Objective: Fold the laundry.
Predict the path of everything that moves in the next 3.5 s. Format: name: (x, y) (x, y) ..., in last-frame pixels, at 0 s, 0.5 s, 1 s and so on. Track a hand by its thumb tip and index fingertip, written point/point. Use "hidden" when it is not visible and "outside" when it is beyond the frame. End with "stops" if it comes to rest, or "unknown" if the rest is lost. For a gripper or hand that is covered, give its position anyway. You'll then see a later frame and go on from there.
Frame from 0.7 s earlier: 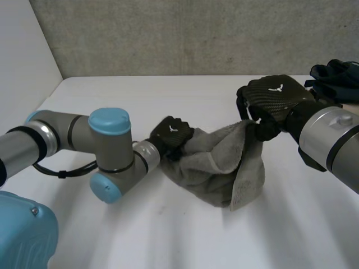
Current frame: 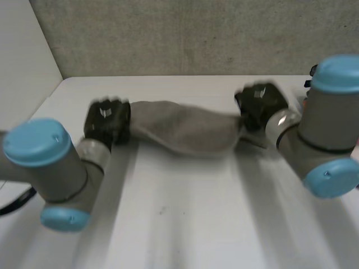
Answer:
gray towel: (186, 128) (188, 136) (191, 143) (188, 145) (178, 139) (177, 119) (178, 96) (179, 73)
left black-gloved robot hand: (127, 136)/(129, 123) (128, 142)/(134, 130) (129, 149)/(138, 137) (122, 149)/(132, 139) (103, 142)/(109, 132) (90, 121)/(95, 111) (79, 98)/(83, 87) (68, 75)/(71, 63)
right black-gloved robot hand: (248, 126)/(243, 115) (264, 144)/(254, 128) (280, 163)/(265, 140) (286, 167)/(270, 143) (276, 150)/(264, 135) (282, 125)/(273, 112) (292, 98)/(284, 86) (302, 71)/(296, 59)

